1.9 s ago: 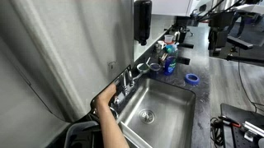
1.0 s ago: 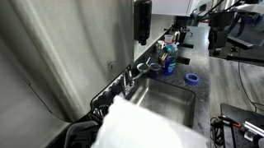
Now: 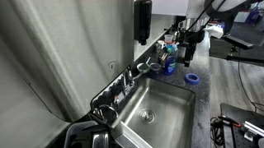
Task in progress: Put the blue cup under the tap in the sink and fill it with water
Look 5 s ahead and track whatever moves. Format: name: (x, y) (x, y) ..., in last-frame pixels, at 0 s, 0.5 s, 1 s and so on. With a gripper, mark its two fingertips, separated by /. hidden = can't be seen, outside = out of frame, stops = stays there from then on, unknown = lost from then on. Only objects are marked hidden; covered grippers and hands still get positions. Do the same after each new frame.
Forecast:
gripper: (190, 60)/(187, 66) (179, 63)/(171, 68) (174, 68)/(164, 72) (172, 70)/(162, 74) (171, 74)/(161, 78) (167, 76)/(157, 79) (166, 75)/(156, 78) (164, 74)/(153, 76) (162, 72)/(153, 75) (160, 74)/(155, 75) (159, 75)/(157, 75)

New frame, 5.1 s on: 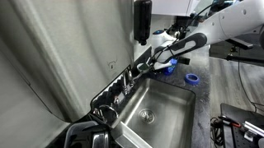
dark blue cup: (155, 70) (157, 71) (159, 72) (163, 78) (163, 85) (162, 91) (160, 92) (156, 96) (153, 99) (151, 98) (151, 98)
gripper: (159, 75)/(157, 75) (159, 74)/(158, 75) (166, 75)/(164, 75) (172, 81)/(171, 82) (170, 88)/(169, 89) (171, 94)/(170, 95) (168, 95)/(167, 96) (163, 98)/(162, 99) (160, 101)/(159, 102) (158, 100)/(156, 101) (159, 92)/(153, 97)

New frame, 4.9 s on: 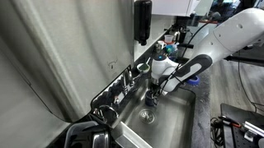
gripper: (159, 94)/(154, 99) (166, 81)/(160, 88) (170, 72)/(165, 80) (162, 68)/(162, 78) (156, 66)/(157, 76) (155, 66)/(157, 76) (150, 65)/(152, 76) (146, 68)/(149, 78) (142, 67)/(146, 76) (140, 68)/(144, 77) (139, 69)/(144, 78)

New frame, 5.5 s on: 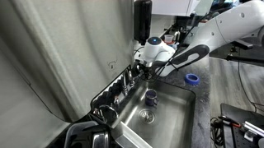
gripper: (140, 70)/(146, 79) (141, 72)/(147, 80) (142, 72)/(147, 80) (143, 72)/(150, 80) (145, 74)/(151, 82) (146, 76)/(153, 84) (146, 78)/(154, 86) (147, 78)/(155, 87) (152, 70)/(159, 79) (162, 66)/(169, 75) (169, 71)/(178, 79)

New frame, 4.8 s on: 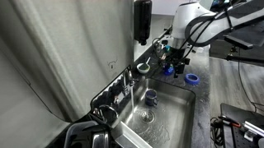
gripper: (168, 69)/(175, 77) (168, 74)/(176, 81) (159, 80)/(165, 86) (154, 82)/(158, 88) (151, 83)/(155, 89) (148, 82)/(151, 89) (146, 81)/(149, 89) (145, 81)/(148, 89) (144, 80)/(147, 89) (142, 79)/(145, 88) (141, 78)/(145, 87)

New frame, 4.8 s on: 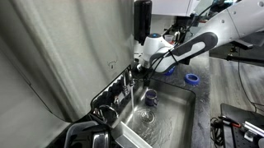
gripper: (142, 79)/(145, 87) (142, 77)/(145, 86) (142, 76)/(146, 85) (142, 75)/(146, 84) (142, 75)/(146, 84) (142, 74)/(146, 83) (142, 74)/(146, 83) (145, 73)/(148, 82) (155, 71)/(158, 80) (165, 71)/(168, 81) (173, 71)/(176, 81)

